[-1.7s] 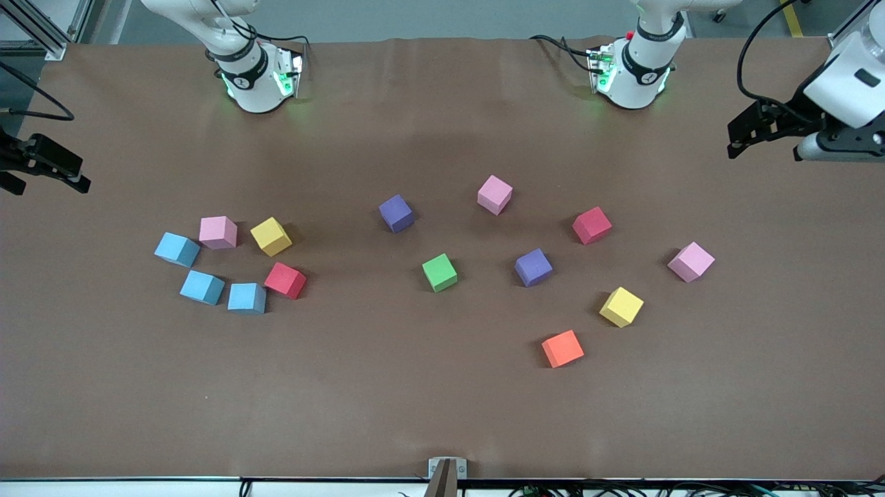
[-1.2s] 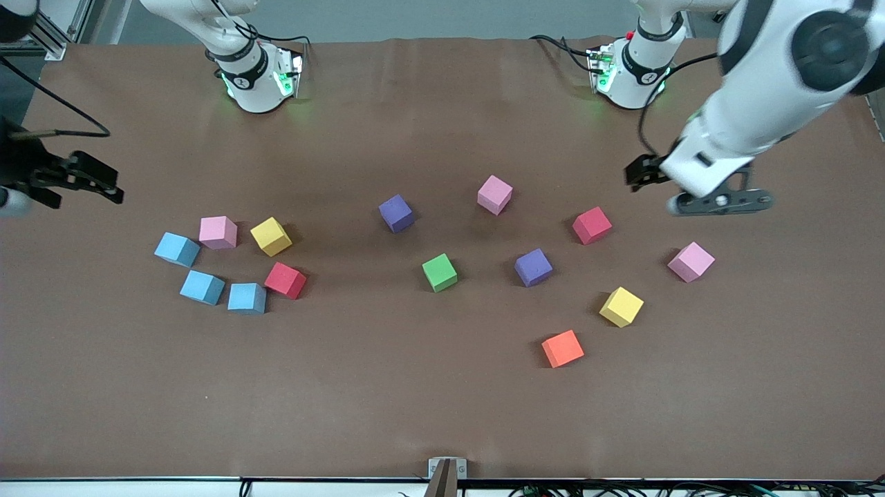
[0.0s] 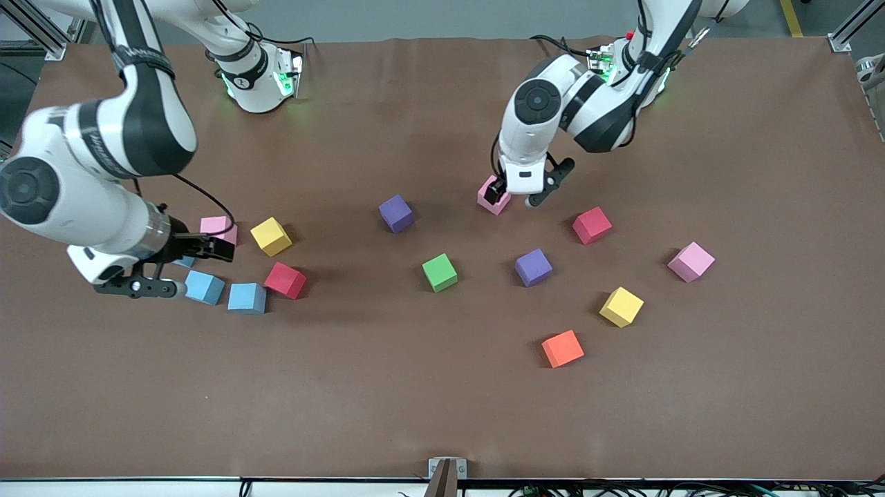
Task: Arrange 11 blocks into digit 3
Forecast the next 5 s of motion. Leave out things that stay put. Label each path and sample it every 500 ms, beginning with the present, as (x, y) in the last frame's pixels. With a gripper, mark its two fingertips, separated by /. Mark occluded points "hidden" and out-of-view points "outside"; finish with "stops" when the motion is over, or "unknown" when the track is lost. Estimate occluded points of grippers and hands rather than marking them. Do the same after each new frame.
pink block: (495, 195) (495, 195) (495, 197) (480, 197) (460, 194) (454, 187) (448, 180) stops
red block: (285, 280) (285, 280) (285, 280) (285, 280) (285, 280) (286, 281) (285, 281) (286, 276) (301, 251) (330, 215) (352, 199)
robot's left gripper: (496, 199)/(521, 173) (487, 200)/(507, 174) (490, 203)/(508, 178) (485, 207)/(499, 193) (447, 192)/(465, 186) (446, 187)/(465, 183) (436, 181)/(456, 179) (433, 174)/(453, 175) (437, 178)/(456, 177) (431, 177)/(463, 176) (429, 176)/(463, 176)
robot's right gripper: (184, 255)/(229, 257) (222, 273)/(260, 283) (247, 279)/(280, 295) (255, 278)/(287, 294) (261, 280)/(292, 296) (266, 274)/(297, 289) (274, 277)/(294, 287) (274, 274)/(295, 283) (288, 247)/(309, 258) (317, 211)/(336, 224) (348, 177)/(360, 196)

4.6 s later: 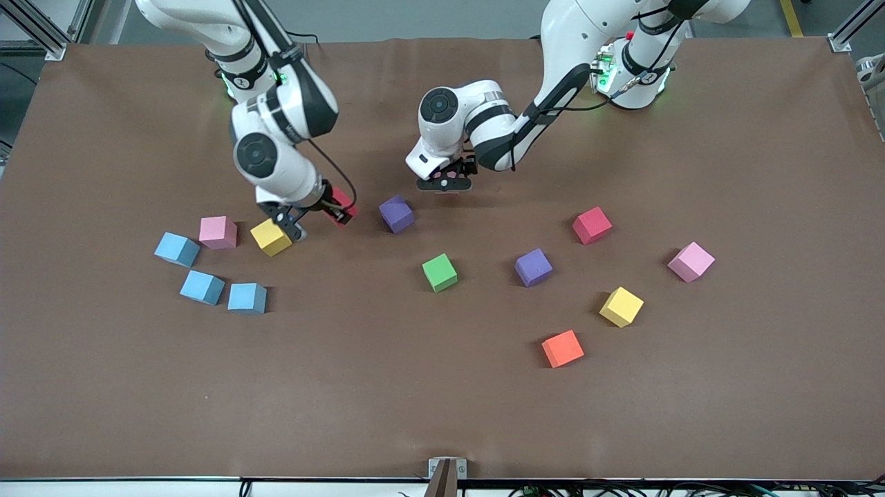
red block: (339, 206) (357, 197) (375, 188) (393, 178) (408, 182) (420, 183) (424, 180) stops
purple block: (534, 266) (534, 266) (534, 266) (534, 266) (534, 266) (534, 266) (534, 266) (534, 266) (533, 266) (525, 254) (506, 222)
robot's left gripper: (430, 177)/(463, 176) (430, 176)/(465, 175) (446, 193)/(483, 188) (481, 236)/(518, 224) (507, 263)/(541, 249) (517, 277)/(549, 263) (521, 280)/(553, 265) (521, 279)/(553, 264) (524, 275)/(545, 263) (519, 265)/(535, 251) (500, 228)/(509, 209)
robot's right gripper: (329, 200)/(345, 216) (351, 174)/(362, 193) (375, 166)/(379, 186) (393, 169)/(393, 188) (411, 176)/(409, 196) (420, 175)/(418, 194) (425, 170)/(423, 189) (426, 170)/(423, 189) (427, 168)/(424, 188) (427, 161)/(422, 190) (420, 161)/(418, 191)

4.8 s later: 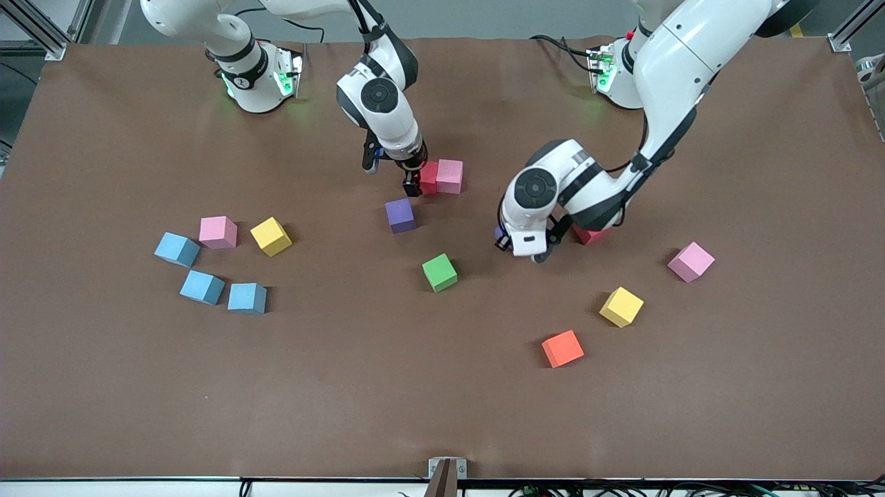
purple block: (400, 215) (400, 215) (400, 215) (400, 215) (400, 215) (400, 215) (401, 215) (403, 215) (407, 212) (415, 207) (418, 206)
purple block: (512, 233) (496, 200) (491, 189) (485, 184) (479, 180) (476, 178) stops
robot's left gripper: (506, 241)/(519, 223) (495, 210)/(498, 190) (491, 199)/(489, 179) (485, 195)/(483, 175) (483, 193)/(481, 173) (478, 188)/(476, 169) (476, 189)/(475, 169) (475, 189)/(474, 170) (474, 189)/(473, 170) (472, 189)/(471, 170) (467, 188)/(468, 158)
robot's right gripper: (422, 162)/(419, 192) (410, 159)/(412, 191) (374, 178)/(395, 203) (359, 207)/(395, 206) (367, 225)/(402, 216) (378, 225)/(412, 215) (385, 221)/(418, 210) (391, 221)/(412, 215) (399, 223)/(421, 222) (410, 212)/(431, 211) (410, 210)/(431, 210)

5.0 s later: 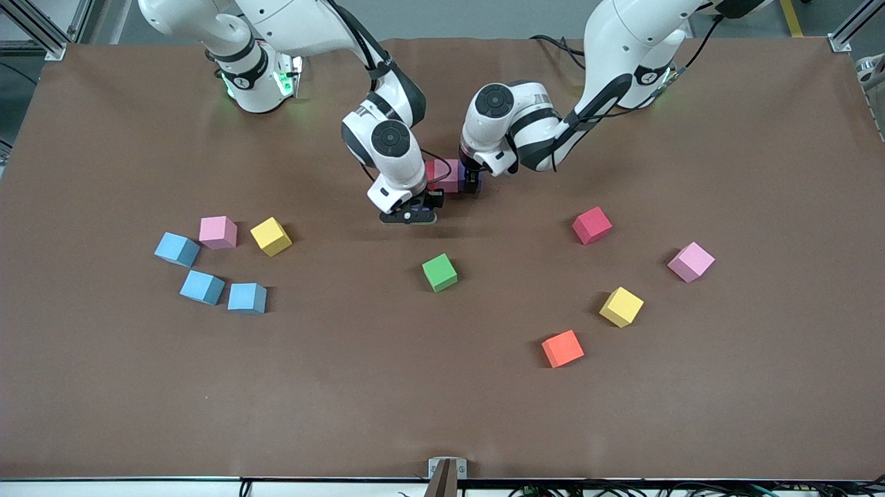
robot's left gripper: (467, 188)/(468, 158) (467, 194)/(468, 164) (468, 197)/(469, 166) (469, 197)/(469, 167) (467, 193)/(469, 162) (465, 190)/(467, 159) (458, 194)/(460, 163) (458, 224)/(458, 189) (457, 277)/(467, 243) (443, 288)/(467, 262) (432, 291)/(460, 271)
robot's right gripper: (410, 210)/(431, 210) (410, 209)/(432, 208) (411, 209)/(432, 208) (404, 209)/(438, 208) (398, 213)/(433, 214) (323, 244)/(361, 243) (226, 298)/(266, 296) (220, 305)/(258, 302) (219, 306)/(256, 302) (224, 306)/(260, 302) (240, 300)/(262, 297)

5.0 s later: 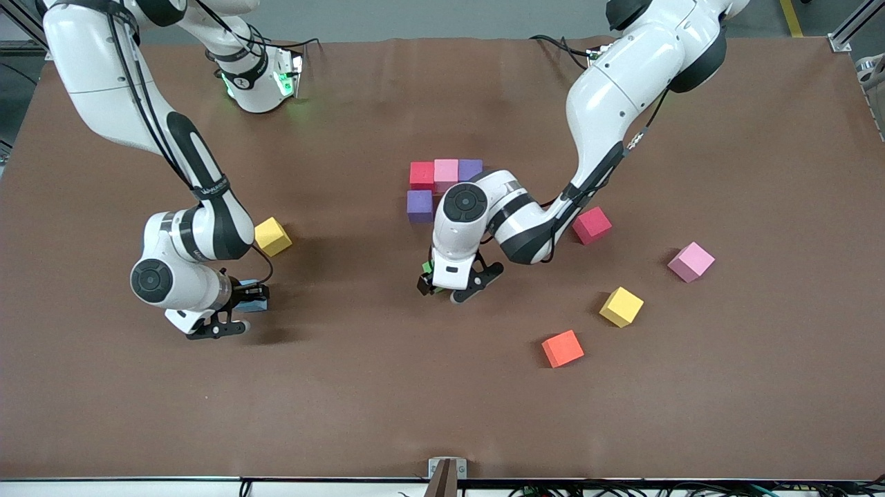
light blue block: (250, 295) (269, 295) (303, 288) (335, 279) (378, 259) (412, 243) (417, 235) (419, 232) stops
green block: (440, 272) (438, 274) (440, 281) (478, 313) (512, 324) (550, 331) (569, 332) (570, 330) (574, 322) (579, 310) (579, 298)
robot's left gripper: (431, 291)/(459, 271) (426, 285)/(454, 267) (430, 286)/(448, 274) (472, 321)/(489, 305) (517, 337)/(536, 322) (544, 335)/(565, 321) (565, 338)/(587, 323) (563, 337)/(585, 322) (561, 333)/(582, 317) (580, 314)/(599, 296) (579, 306)/(593, 284)
robot's right gripper: (241, 300)/(262, 297) (259, 300)/(281, 297) (292, 291)/(314, 289) (324, 281)/(346, 280) (384, 260)/(405, 260) (403, 245)/(424, 245) (408, 239)/(429, 238) (410, 236)/(431, 235) stops

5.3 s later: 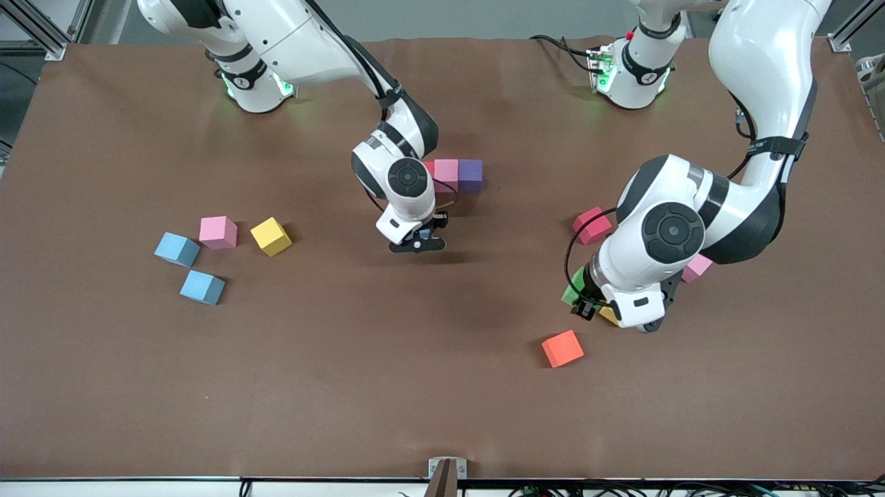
green block: (579, 290) (576, 286) (541, 273) (495, 249) (474, 238) (456, 229) (452, 227) stops
yellow block: (271, 236) (271, 236) (271, 236) (271, 236) (271, 236) (271, 236) (272, 237) (273, 238) (275, 249) (295, 267) (314, 277)
robot's left gripper: (578, 306)/(589, 282) (578, 304)/(584, 278) (545, 291)/(547, 266) (498, 264)/(496, 241) (472, 247)/(470, 226) (454, 238)/(453, 218) (452, 239)/(451, 219) stops
robot's right gripper: (410, 230)/(431, 228) (398, 226)/(433, 224) (354, 239)/(394, 241) (271, 248)/(311, 237) (252, 247)/(285, 227) (255, 245)/(285, 225) (258, 246)/(288, 226) (267, 246)/(286, 232) (264, 256)/(285, 243) (285, 272)/(308, 263) (311, 284)/(335, 278)

